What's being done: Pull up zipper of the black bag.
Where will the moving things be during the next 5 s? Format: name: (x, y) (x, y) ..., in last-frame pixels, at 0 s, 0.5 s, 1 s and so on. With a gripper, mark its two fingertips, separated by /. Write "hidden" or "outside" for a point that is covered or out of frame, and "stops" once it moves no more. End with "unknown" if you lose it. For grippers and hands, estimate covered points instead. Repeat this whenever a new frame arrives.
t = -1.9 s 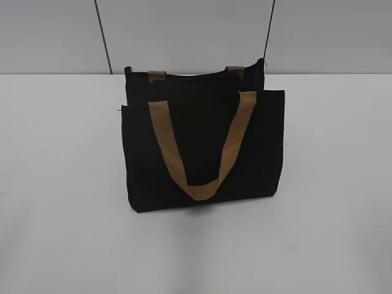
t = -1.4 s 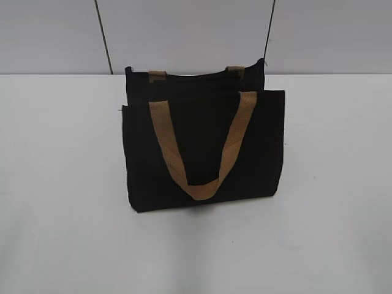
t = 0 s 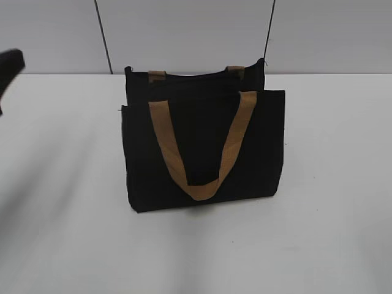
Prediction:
robot's left gripper: outside/(26, 67) (84, 139)/(104, 153) (129, 145)/(140, 163) (154, 143)/(160, 153) (148, 130)/(150, 133) (108, 45)/(111, 48) (107, 46)/(110, 49) (107, 49)/(111, 53) stops
robot's right gripper: outside outside outside outside outside outside outside outside outside (325, 73)/(351, 53) (156, 88)/(179, 66)

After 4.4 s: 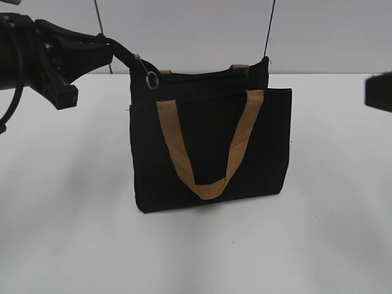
robot's right gripper: (362, 86)/(388, 64) (174, 88)/(197, 66) (136, 99)/(157, 77) (117, 112)/(138, 89) (110, 97)/(133, 75) (126, 103)/(147, 84) (127, 104)/(148, 85) (133, 98)/(154, 81) (130, 112)/(150, 95) (129, 112)/(148, 96) (135, 98)/(148, 88)

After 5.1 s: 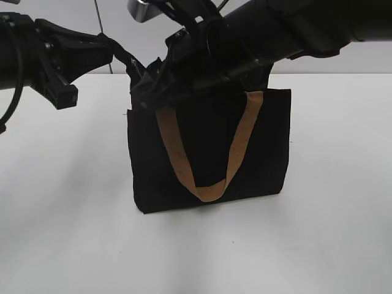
robot's right gripper: (135, 94)/(148, 84) (136, 96)/(153, 82) (135, 99)/(155, 84) (132, 105)/(152, 90) (133, 107)/(149, 95) (133, 98)/(143, 89) (137, 96)/(146, 87) (138, 95)/(145, 89) (145, 85)/(149, 82) (143, 92)/(158, 78) (146, 95)/(161, 81)

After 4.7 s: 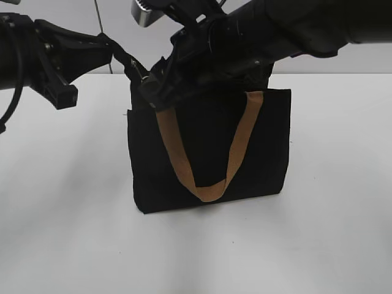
robot's right gripper: (145, 90)/(160, 76) (146, 95)/(161, 81) (150, 94)/(154, 90) (149, 90)/(150, 90) (145, 86)/(145, 86) (145, 90)/(145, 89) (142, 88)/(148, 84) (145, 79)/(152, 74) (142, 91)/(148, 86) (145, 94)/(145, 94) (171, 85)/(171, 85)

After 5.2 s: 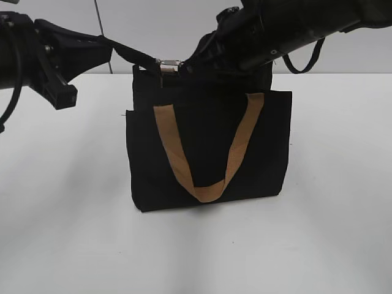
black tote bag with tan handles: (208, 138) (203, 139) (195, 139) (191, 138) (190, 143) (187, 148) stops
robot's left gripper: (107, 49)/(109, 50) (85, 31)/(87, 33) (72, 23)/(74, 25) (69, 25)/(70, 27) (73, 28)/(74, 30) (79, 34)/(95, 48) (11, 72)/(52, 84) outside/(21, 145) outside/(36, 153) outside/(25, 144) outside
robot's right gripper: (187, 74)/(187, 74) (192, 78)/(192, 78) (207, 86)/(207, 86) (252, 66)/(252, 66) (247, 67)/(252, 66) (221, 67)/(242, 66) (240, 51)/(261, 49) (261, 60)/(281, 56) (336, 93)/(361, 93) outside outside

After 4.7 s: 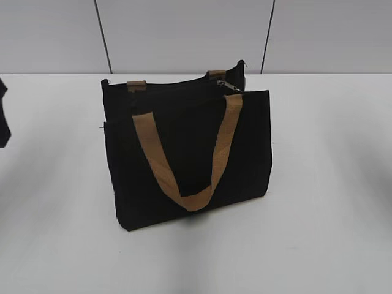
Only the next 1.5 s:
robot's left gripper: outside/(10, 141) outside outside outside
robot's right gripper: outside (114, 4)/outside outside outside

